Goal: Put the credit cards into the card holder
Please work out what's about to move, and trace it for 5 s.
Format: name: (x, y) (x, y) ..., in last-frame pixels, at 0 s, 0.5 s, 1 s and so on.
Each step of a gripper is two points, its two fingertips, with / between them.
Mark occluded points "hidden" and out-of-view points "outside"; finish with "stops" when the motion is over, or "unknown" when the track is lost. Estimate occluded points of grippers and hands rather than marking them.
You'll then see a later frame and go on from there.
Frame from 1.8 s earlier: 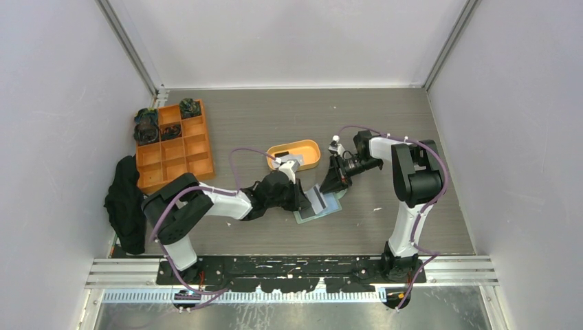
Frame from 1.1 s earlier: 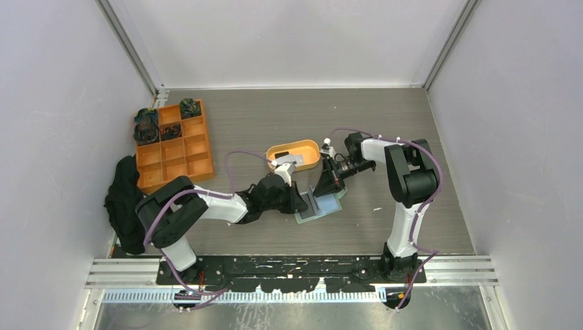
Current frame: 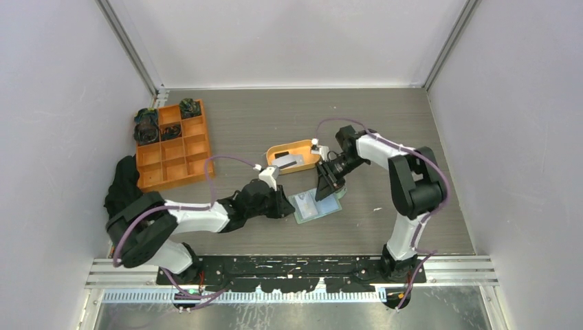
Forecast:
orange oval tray: (293, 156) (293, 157) (292, 158) (292, 157) (292, 157) (294, 159) (295, 161) (298, 167) stops
robot's left gripper: (290, 207)/(294, 208) (263, 185)/(275, 185) (264, 178)/(272, 174) (267, 163)/(273, 160) (268, 164)/(270, 163) (268, 164)/(270, 163) (268, 165)/(270, 164) (271, 169)/(272, 169) stops
robot's right gripper: (316, 199)/(319, 198) (303, 160)/(314, 148) (287, 162)/(297, 161) (281, 154)/(291, 154) (281, 152)/(288, 153) (271, 156)/(275, 158) (283, 152)/(291, 152) (288, 162)/(300, 161) (285, 166)/(296, 169) (278, 162)/(285, 166) (288, 162)/(302, 164)

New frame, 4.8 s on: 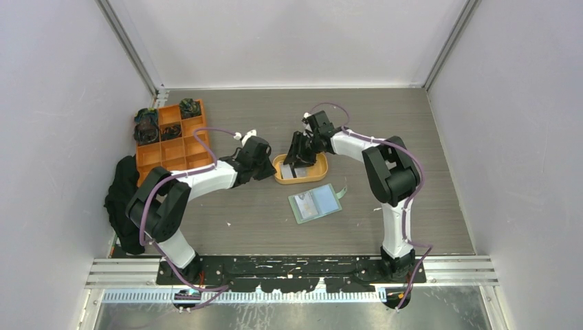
silver card with black stripe: (289, 170) (288, 170) (286, 168) (285, 167) (285, 167) (285, 168) (286, 168) (287, 168) (288, 167) (288, 166) (291, 159)
robot's left gripper: (274, 172)/(275, 171) (275, 172)/(276, 171) (275, 172)/(276, 172) (274, 172)/(275, 171) (273, 171)/(274, 171) (273, 171)/(274, 170) (274, 170)/(275, 169) (273, 170)/(278, 168) (268, 165)/(274, 162) (256, 169)/(269, 165) (268, 176)/(275, 176)
robot's right gripper: (285, 163)/(294, 166) (282, 164)/(294, 165) (284, 160)/(291, 163) (286, 160)/(290, 163) (287, 161)/(290, 163) (284, 162)/(286, 164) (286, 166)/(291, 168) (284, 168)/(287, 170) (288, 163)/(290, 164) (291, 166)/(291, 166) (298, 151)/(298, 151)

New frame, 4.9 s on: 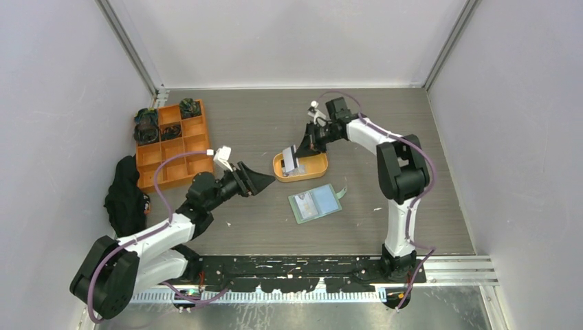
silver card with black stripe: (291, 159) (294, 159) (295, 165) (296, 174) (303, 183) (305, 186) (321, 188) (320, 192) (320, 195) (319, 198) (318, 200)
robot's left gripper: (265, 177)/(273, 177) (276, 175)/(281, 180) (293, 176)/(296, 182) (298, 177)/(299, 178) (304, 188)/(304, 189) (304, 191)/(304, 192) (284, 195)/(291, 197) (283, 213)/(294, 211) (286, 210)/(297, 206) (288, 209)/(297, 206) (291, 204)/(297, 202)
robot's right gripper: (296, 156)/(296, 156) (301, 154)/(301, 154) (302, 163)/(302, 163) (305, 174)/(305, 169) (304, 181)/(304, 177) (308, 179)/(308, 179) (327, 183)/(327, 183) (327, 192)/(327, 192) (325, 189)/(325, 189) (324, 191)/(324, 191) (321, 193)/(321, 193)

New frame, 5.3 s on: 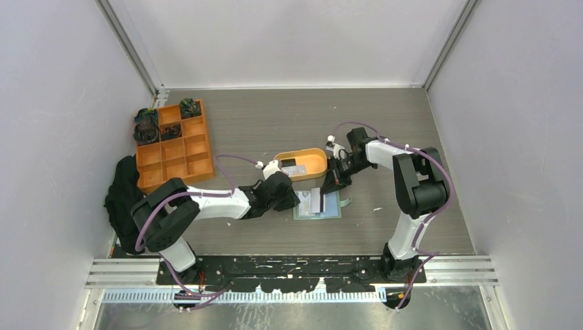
robot's left gripper: (292, 202)/(298, 200) (292, 202)/(298, 201) (293, 203)/(299, 201) (293, 202)/(298, 201) (294, 202)/(298, 200) (294, 201)/(298, 199) (288, 204)/(295, 203) (308, 213)/(312, 214) (325, 215)/(329, 217) (319, 210)/(326, 212) (312, 211)/(319, 214)

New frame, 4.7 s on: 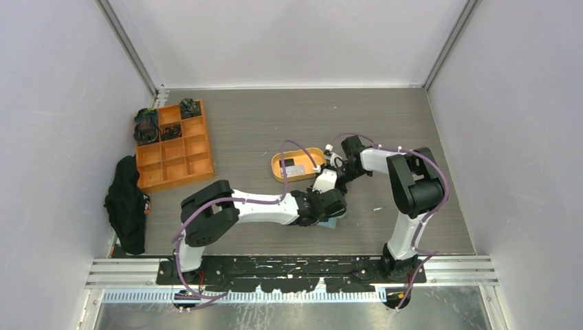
robot's left gripper: (316, 207)/(323, 209) (299, 208)/(307, 211) (280, 209)/(291, 209) (289, 207)/(299, 204) (293, 206)/(299, 203) (297, 209)/(298, 209) (295, 208)/(298, 207) (287, 207)/(297, 206) (269, 196)/(286, 197) (286, 207)/(296, 204) (298, 201)/(305, 197)
robot's right gripper: (314, 199)/(320, 202) (320, 195)/(326, 197) (317, 211)/(317, 211) (316, 205)/(316, 205) (313, 204)/(313, 204) (310, 204)/(310, 203) (319, 191)/(320, 189) (325, 205)/(326, 203) (320, 198)/(320, 196) (320, 208)/(320, 207) (322, 208)/(322, 208)

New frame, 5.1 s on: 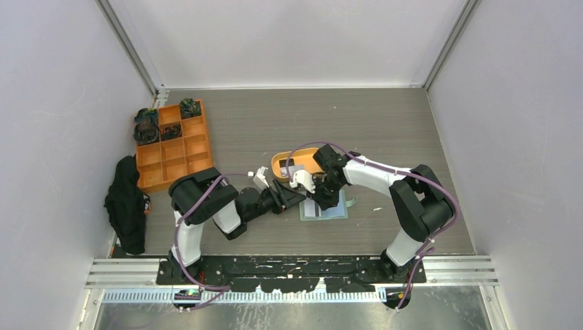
green card holder: (323, 205) (325, 206) (325, 208) (323, 213) (320, 218) (325, 224) stops
silver card with black stripe: (312, 206) (315, 207) (314, 208) (317, 213) (320, 219) (325, 225) hidden hidden hidden hidden hidden
robot's left gripper: (300, 201)/(305, 197) (303, 204)/(306, 203) (306, 206)/(306, 206) (297, 199)/(298, 199) (305, 205)/(306, 206) (317, 212)/(321, 215) (330, 225)/(340, 229) (334, 227)/(339, 228) (332, 228)/(338, 229) (319, 221)/(326, 223) (311, 224)/(319, 225)
robot's right gripper: (322, 209)/(322, 208) (324, 210)/(324, 210) (324, 208)/(324, 207) (329, 190)/(331, 186) (337, 183)/(340, 180) (338, 183)/(341, 181) (339, 184)/(341, 182) (340, 191)/(340, 191) (338, 211)/(338, 211) (340, 212)/(340, 212) (337, 204)/(338, 202)

